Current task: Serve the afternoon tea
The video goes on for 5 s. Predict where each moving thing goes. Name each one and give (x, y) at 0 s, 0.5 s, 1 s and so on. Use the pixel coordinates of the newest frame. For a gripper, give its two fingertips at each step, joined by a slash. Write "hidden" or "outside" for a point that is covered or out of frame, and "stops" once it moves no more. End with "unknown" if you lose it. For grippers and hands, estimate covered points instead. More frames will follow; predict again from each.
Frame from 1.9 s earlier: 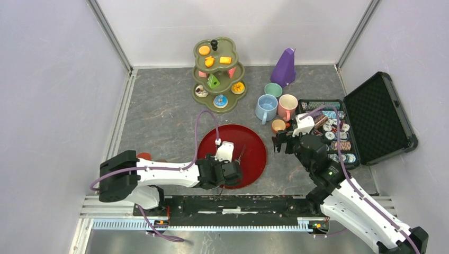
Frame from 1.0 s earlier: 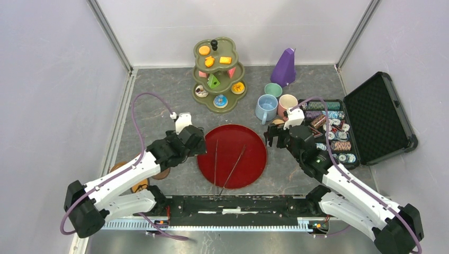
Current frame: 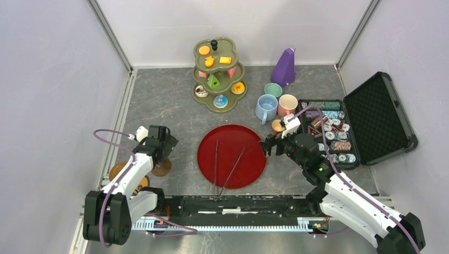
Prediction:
brown wooden coaster: (161, 167) (169, 141) (177, 115) (176, 105) stops
robot's left gripper: (164, 158)/(175, 143) (181, 128)/(189, 115) (177, 106)/(182, 93) (174, 96)/(179, 83) (170, 87)/(177, 73) (187, 94)/(198, 85) (194, 98)/(208, 96) (196, 100)/(210, 99) stops
robot's right gripper: (259, 141)/(276, 133) (261, 142)/(279, 134) (264, 141)/(282, 134) (264, 138)/(283, 131) (268, 133)/(287, 127) (274, 107)/(294, 105) (287, 99)/(303, 100) (290, 101)/(303, 102) (270, 80)/(282, 77) (271, 92)/(278, 89) (271, 100)/(276, 98)

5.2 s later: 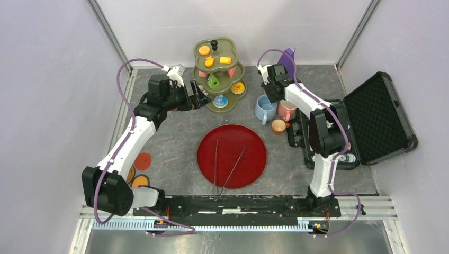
light blue mug: (266, 108) (259, 107) (261, 112) (261, 106) hidden hidden hidden (230, 113) (175, 99) (167, 96) (168, 97)
robot's left gripper: (196, 102)/(210, 101) (196, 103)/(211, 101) (209, 110)/(224, 110) (235, 114)/(252, 120) (245, 121)/(259, 130) (242, 120)/(252, 127) (244, 121)/(247, 123) (226, 129)/(229, 131) (173, 116)/(177, 116) (169, 110)/(172, 109) (170, 119)/(173, 117)
robot's right gripper: (272, 100)/(274, 98) (268, 99)/(268, 99) (271, 104)/(271, 104) (273, 100)/(273, 100) (269, 107)/(269, 107) (266, 110)/(266, 110) (264, 108)/(264, 108) (256, 100)/(270, 98) (261, 100)/(276, 96) (265, 105)/(281, 100) (265, 105)/(283, 101)

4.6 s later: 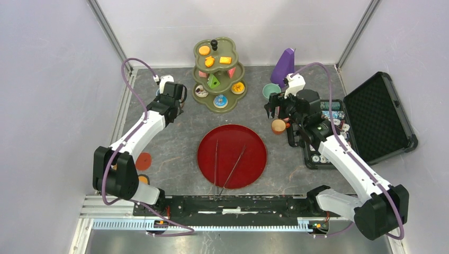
red round coaster: (143, 161) (143, 161) (143, 161) (143, 161) (143, 161) (143, 161) (143, 161) (143, 161) (143, 161) (143, 161) (149, 141)
robot's left gripper: (170, 110)/(173, 109) (171, 120)/(175, 119) (174, 105)/(177, 104) (172, 105)/(175, 104) (174, 107)/(177, 106) (174, 106)/(177, 105) (170, 105)/(179, 102) (147, 112)/(163, 101) (134, 156)/(143, 139) (139, 173)/(143, 155) (143, 151)/(146, 136)
robot's right gripper: (266, 105)/(283, 100) (265, 106)/(283, 101) (266, 109)/(283, 104) (267, 110)/(285, 105) (267, 111)/(285, 106) (267, 111)/(285, 106) (267, 112)/(284, 107) (266, 112)/(283, 107) (262, 115)/(279, 109) stops

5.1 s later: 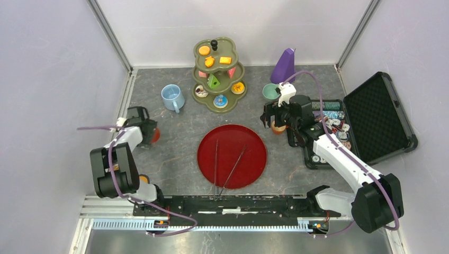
red round coaster: (152, 135) (153, 133) (154, 132) (158, 129) (162, 126) (170, 124) (184, 122) (186, 121) (187, 119) (189, 117) (193, 118)
robot's left gripper: (151, 144)/(155, 129) (154, 146)/(163, 130) (146, 139)/(152, 124) (167, 133)/(173, 122) (144, 126)/(148, 115) (162, 125)/(165, 117) (172, 133)/(176, 125) (182, 126)/(183, 122) (182, 130)/(184, 124) (173, 120)/(173, 118) (184, 116)/(184, 115)

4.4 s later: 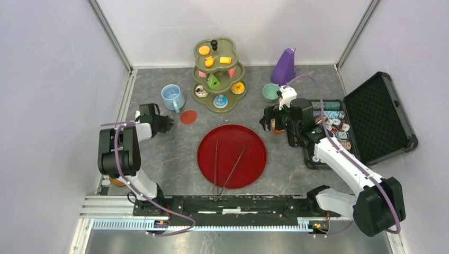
red round coaster: (189, 117) (192, 118) (196, 118) stops
pink mug: (286, 108) (286, 108) (286, 108) (286, 108) (286, 108) (285, 108) (279, 109) (262, 112) (248, 114) (246, 112) (244, 111)
robot's left gripper: (173, 123)/(173, 121) (182, 116)/(182, 114) (187, 127)/(187, 125) (169, 104)/(177, 91) (186, 107)/(198, 102) (194, 110)/(206, 107) (196, 110)/(207, 108) (224, 117)/(238, 122) (236, 121)/(253, 134) (235, 119)/(248, 129) (235, 117)/(244, 126)
robot's right gripper: (260, 121)/(277, 115) (261, 121)/(277, 116) (261, 122)/(277, 116) (269, 111)/(289, 106) (288, 99)/(306, 99) (291, 107)/(298, 107) (297, 107)/(297, 107) (277, 103)/(277, 103) (254, 120)/(254, 120) stops

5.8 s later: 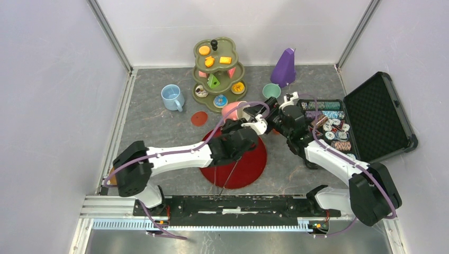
pink mug: (236, 112) (206, 106) (197, 110) stops
robot's left gripper: (229, 120)/(230, 121) (200, 114)/(201, 115) (197, 121)/(198, 121) (198, 118)/(200, 118) (198, 121)/(199, 121) (191, 119)/(201, 117) (160, 126)/(179, 118) (120, 150)/(133, 132) (127, 165)/(132, 147) (126, 172)/(128, 153) (125, 172)/(126, 154)
robot's right gripper: (245, 109)/(253, 119) (255, 104)/(270, 102) (268, 110)/(286, 105) (270, 113)/(289, 106) (271, 113)/(290, 105) (270, 114)/(289, 107) (268, 114)/(286, 106) (266, 115)/(283, 107) (262, 117)/(279, 109) (259, 119)/(276, 110) (258, 120)/(274, 111)

